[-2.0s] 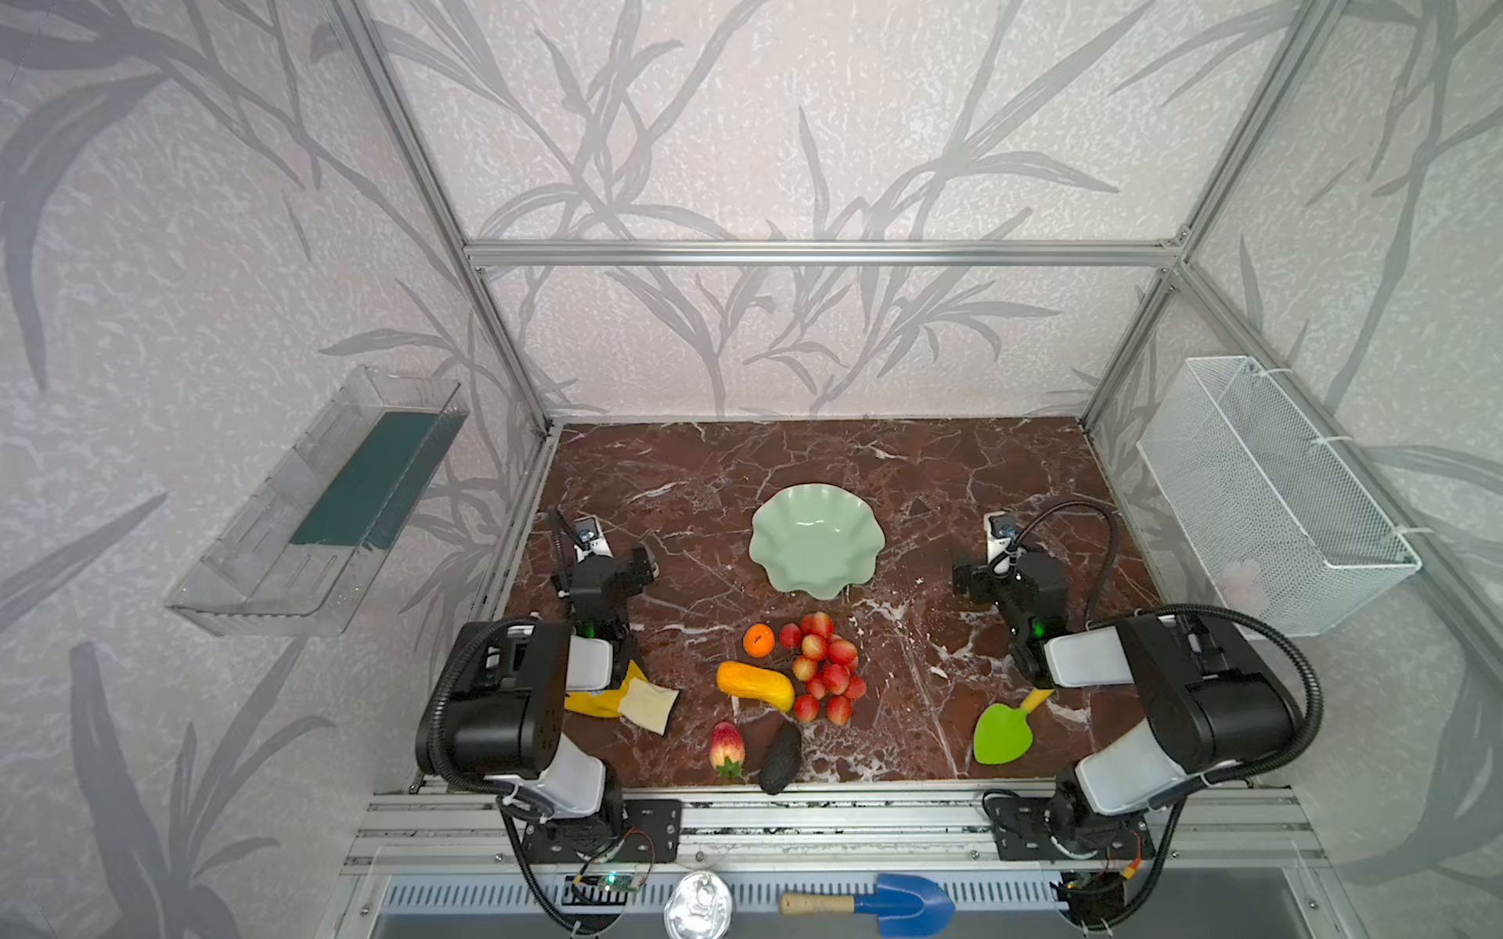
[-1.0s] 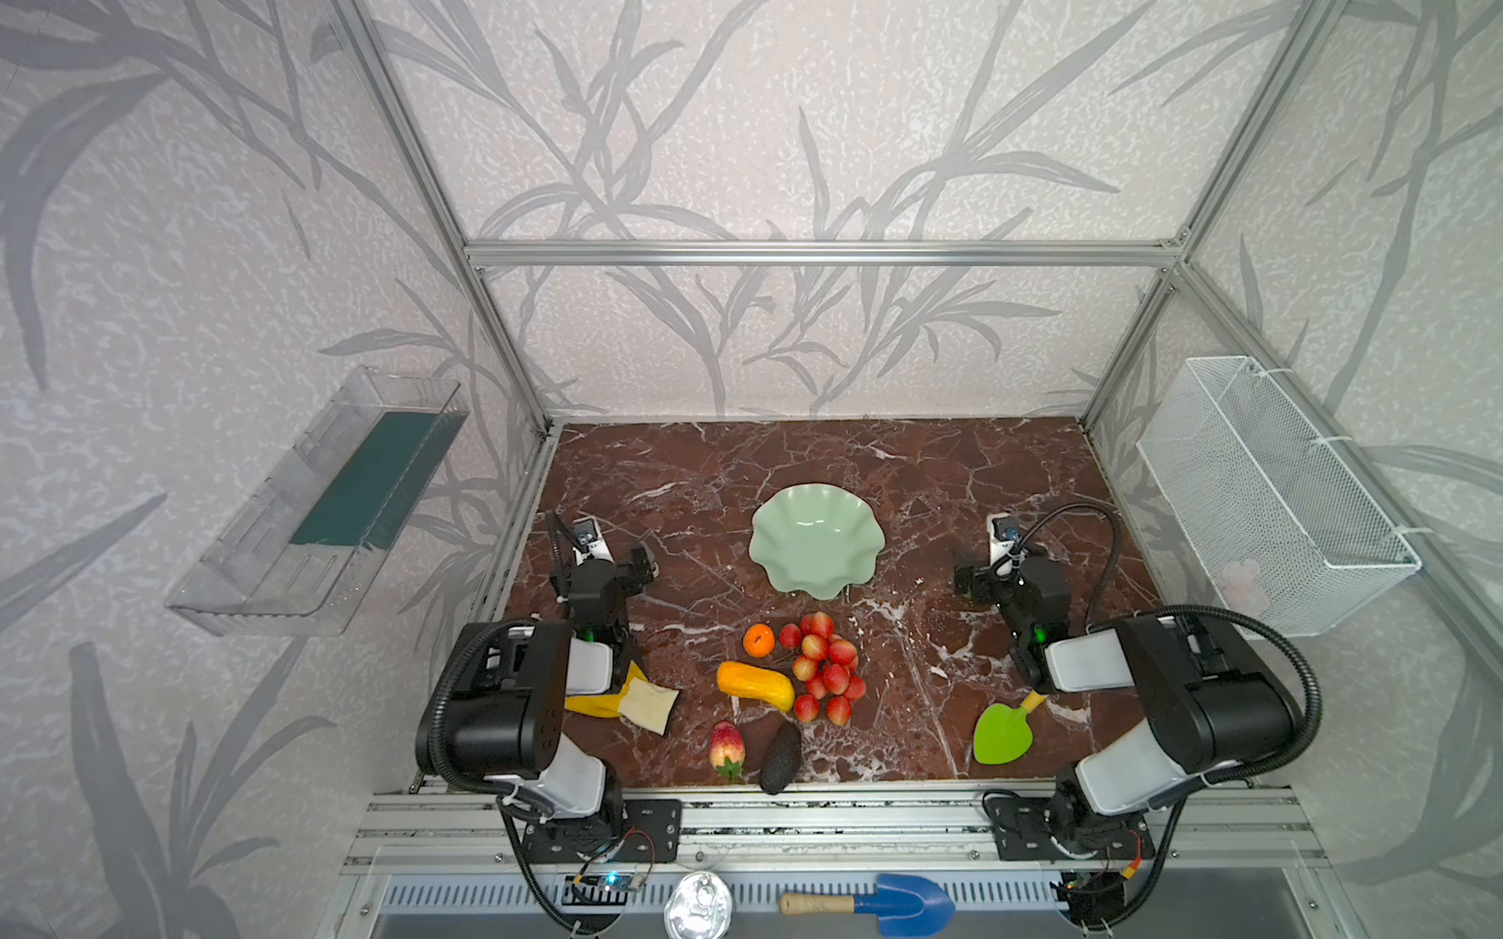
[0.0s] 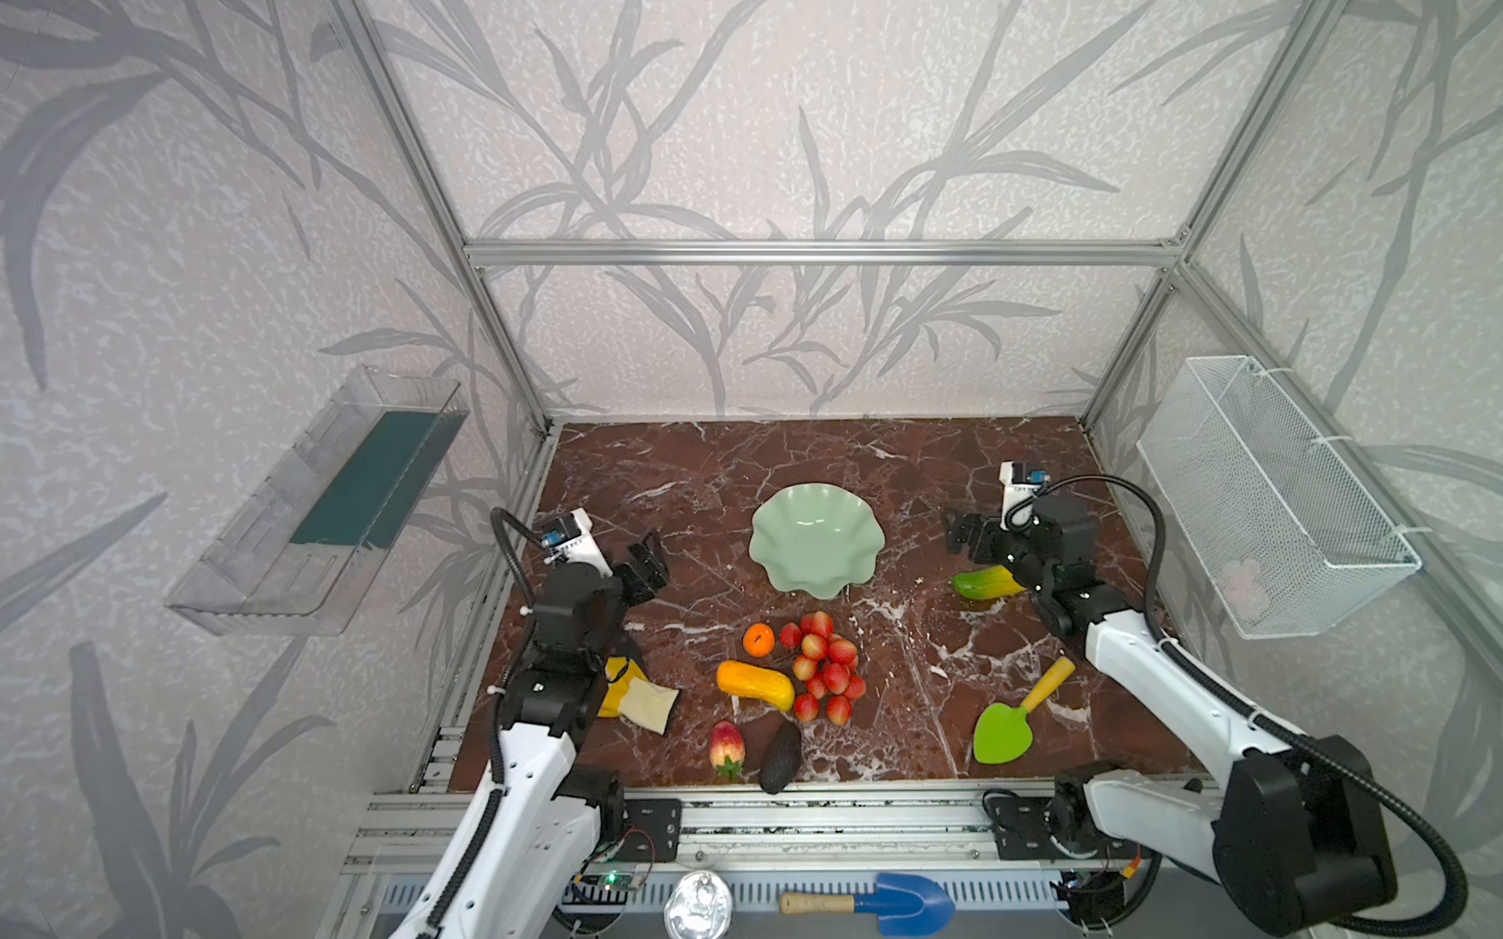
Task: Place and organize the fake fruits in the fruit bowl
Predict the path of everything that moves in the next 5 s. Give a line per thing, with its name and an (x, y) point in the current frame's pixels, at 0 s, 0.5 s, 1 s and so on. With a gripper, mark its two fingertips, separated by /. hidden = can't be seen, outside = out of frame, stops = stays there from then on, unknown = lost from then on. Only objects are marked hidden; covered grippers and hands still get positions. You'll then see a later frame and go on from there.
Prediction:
red-yellow peach with green leaf: (728, 751) (728, 751) (729, 748) (741, 699) hidden hidden (824, 547) (824, 547) (824, 547) (824, 547) hidden
dark avocado: (780, 756) (780, 756) (780, 756) (780, 756) (780, 756) (780, 756) (780, 756) (780, 756) (780, 756) (773, 724) (794, 585)
robot's left gripper: (613, 551)/(655, 533) (693, 676)/(737, 666) (706, 744)/(753, 735) (729, 725)/(753, 721) (785, 566)/(806, 566) (818, 542)/(836, 541) (801, 493)/(840, 494) (641, 505)/(703, 500) (570, 577)/(636, 562) (572, 588)/(638, 571) (601, 605)/(658, 588)
robot's right gripper: (938, 512)/(988, 513) (908, 553)/(959, 547) (909, 560)/(959, 555) (908, 562)/(958, 557) (910, 566)/(960, 560) (918, 588)/(969, 580) (869, 648)/(918, 622) (797, 755)/(841, 717) (763, 768)/(798, 741) (754, 764)/(772, 748) (786, 558)/(806, 548)

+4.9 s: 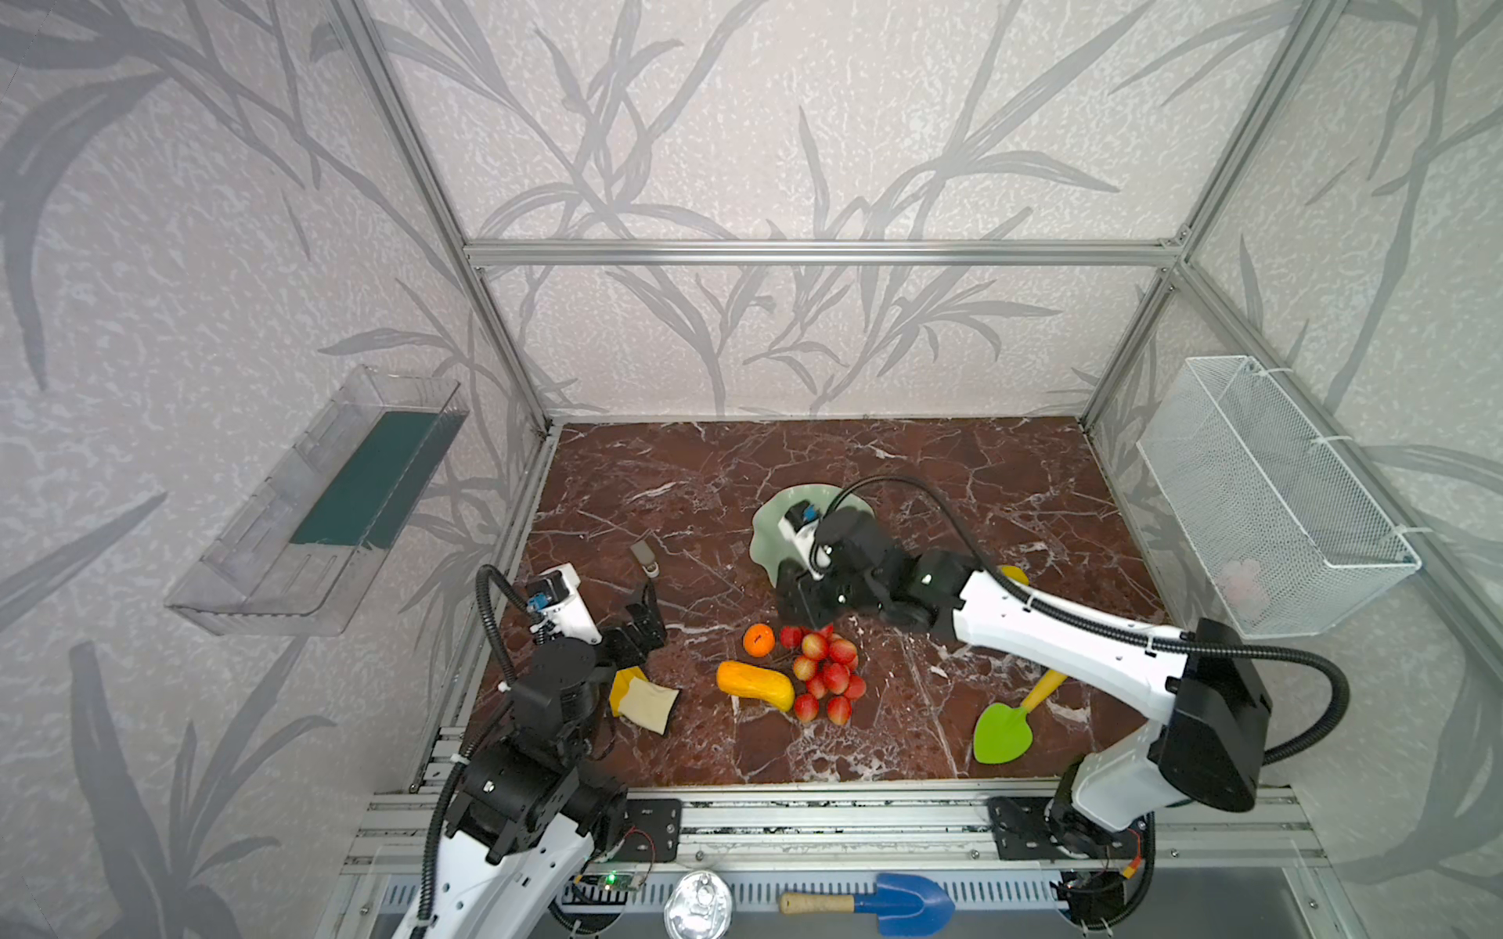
dark avocado: (794, 596) (794, 540) stops
small orange: (759, 639) (759, 639) (759, 639) hidden hidden hidden hidden hidden (827, 568) stops
robot's left gripper: (592, 600)/(652, 583) (639, 626)/(688, 611) (673, 645)/(717, 632) (726, 627)/(770, 626) (746, 634)/(780, 634) (750, 609)/(772, 610) (805, 522)/(825, 525) (812, 532)/(844, 535) (739, 500)/(785, 502) (620, 589)/(672, 573) (597, 606)/(649, 586)
robot's right gripper: (775, 598)/(794, 586) (779, 542)/(797, 534) (779, 540)/(814, 524) (846, 549)/(895, 531) (874, 551)/(925, 537) (888, 553)/(939, 540) (906, 559)/(958, 548) (920, 563)/(974, 552) (868, 609)/(912, 583) (752, 682)/(782, 635) (729, 698)/(751, 663)

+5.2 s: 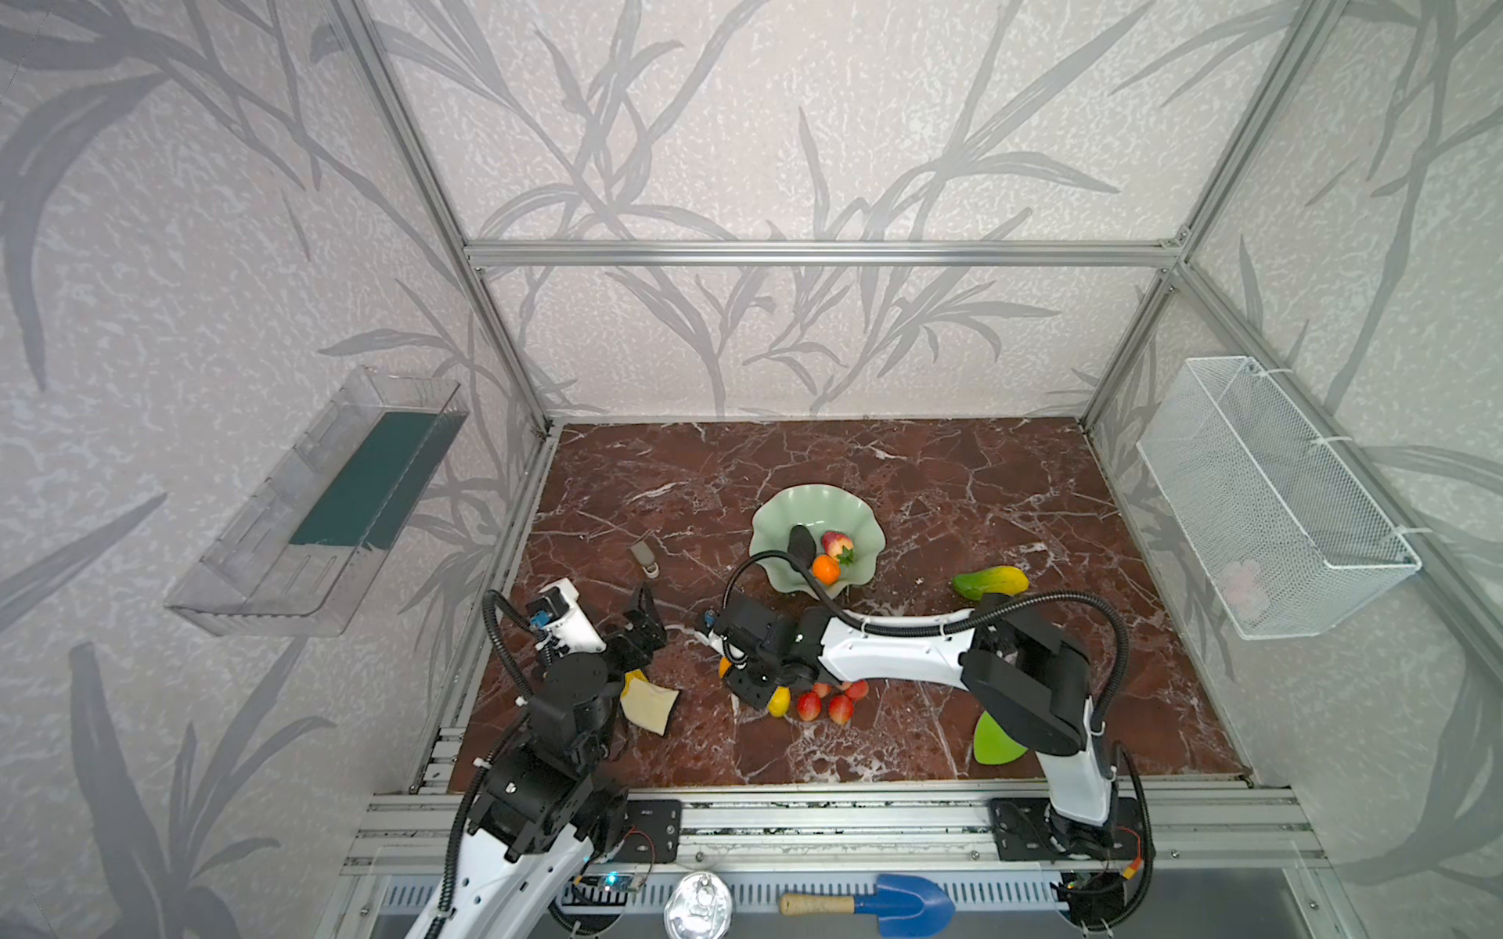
long yellow-orange fruit: (756, 685) (794, 590) (821, 531) (827, 545) stops
bunch of red fruits: (824, 667) (824, 667) (824, 667) (824, 667) (824, 667) (838, 664) (874, 664) (878, 636) (881, 639) (887, 645) (900, 628)
robot's left gripper: (594, 605)/(647, 585) (594, 602)/(647, 583) (663, 604)/(709, 595) (731, 650)/(764, 652) (751, 665)/(788, 677) (770, 654)/(808, 670) (815, 665)/(827, 671) (827, 682)/(841, 690) (832, 670)/(850, 680) (850, 691)/(850, 691) (862, 657)/(862, 657)
robot's right gripper: (729, 689)/(741, 670) (765, 544)/(782, 531) (794, 530)/(821, 517) (830, 527)/(876, 505) (861, 554)/(909, 536) (873, 553)/(921, 535) (885, 554)/(934, 537) (887, 554)/(936, 537) (892, 552)/(942, 535) (901, 556)/(953, 542) (927, 552)/(981, 543)

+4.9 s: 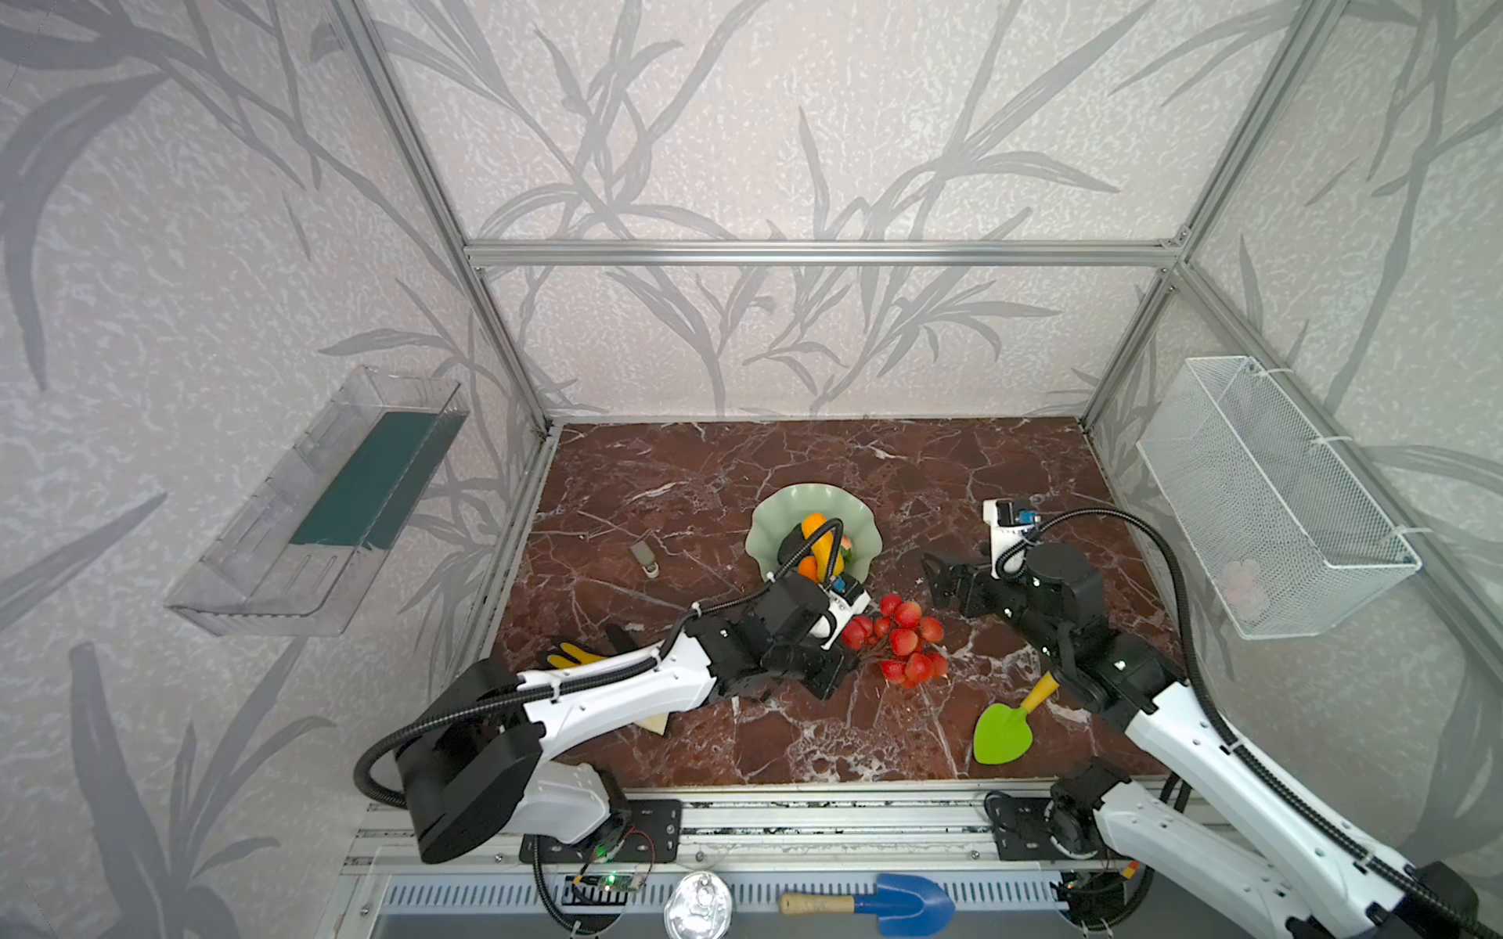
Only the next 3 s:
bunch of red fruits: (899, 639) (902, 554) (840, 497) (829, 516) stops
robot's left gripper: (861, 663)/(861, 663) (858, 585)/(858, 585) (812, 531)/(812, 531) (774, 552)/(815, 563) (622, 540)/(689, 539) (552, 585)/(610, 565) (573, 554)/(628, 540)
robot's right gripper: (923, 554)/(977, 545) (938, 547)/(993, 541) (941, 547)/(997, 542) (936, 549)/(991, 543) (955, 551)/(1015, 544) (968, 557)/(1024, 551) (963, 544)/(1019, 538)

